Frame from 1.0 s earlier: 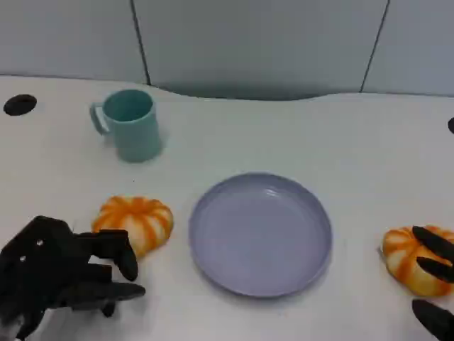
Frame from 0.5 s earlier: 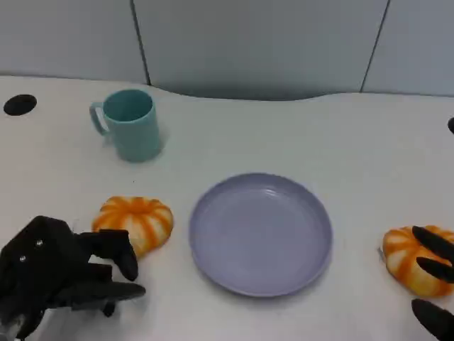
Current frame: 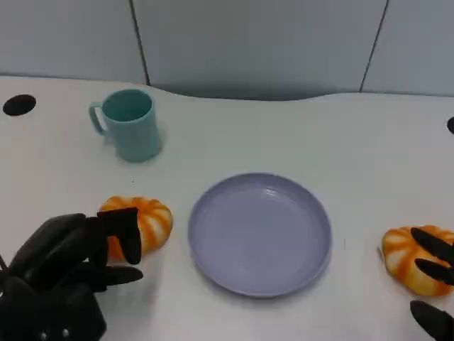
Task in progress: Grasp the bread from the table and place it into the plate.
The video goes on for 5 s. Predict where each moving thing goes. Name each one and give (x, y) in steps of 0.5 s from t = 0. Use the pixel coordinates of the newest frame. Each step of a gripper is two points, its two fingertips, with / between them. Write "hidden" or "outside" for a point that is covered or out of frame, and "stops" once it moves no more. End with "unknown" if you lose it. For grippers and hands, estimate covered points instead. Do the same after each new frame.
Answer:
orange striped ring bread: (133, 227) (134, 228) (135, 228) (133, 223) (137, 203) (140, 201) (181, 199) (222, 197) (263, 195) (269, 191) (264, 195)
left gripper: (143, 275)/(135, 263) (122, 274)/(162, 208) (120, 255)/(161, 191) (125, 244)/(160, 199) (127, 228)/(152, 188) (131, 226)/(149, 186) (170, 229)/(189, 183) (208, 232)/(228, 180) (246, 234)/(268, 178) (245, 226)/(277, 178) (238, 232)/(274, 194)

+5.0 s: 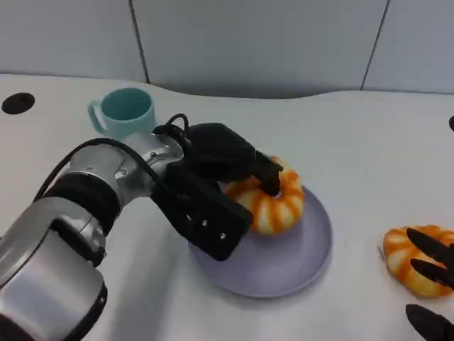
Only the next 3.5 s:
orange striped ring bread: (264, 195) (267, 191) (257, 163) (254, 188) (252, 212) stops
left gripper: (238, 232)/(274, 194) (224, 238)/(280, 189) (202, 212)/(268, 162) (197, 208)/(257, 168) (199, 210)/(249, 181) (170, 201)/(214, 163) (131, 216)/(157, 182) (143, 260)/(144, 245)

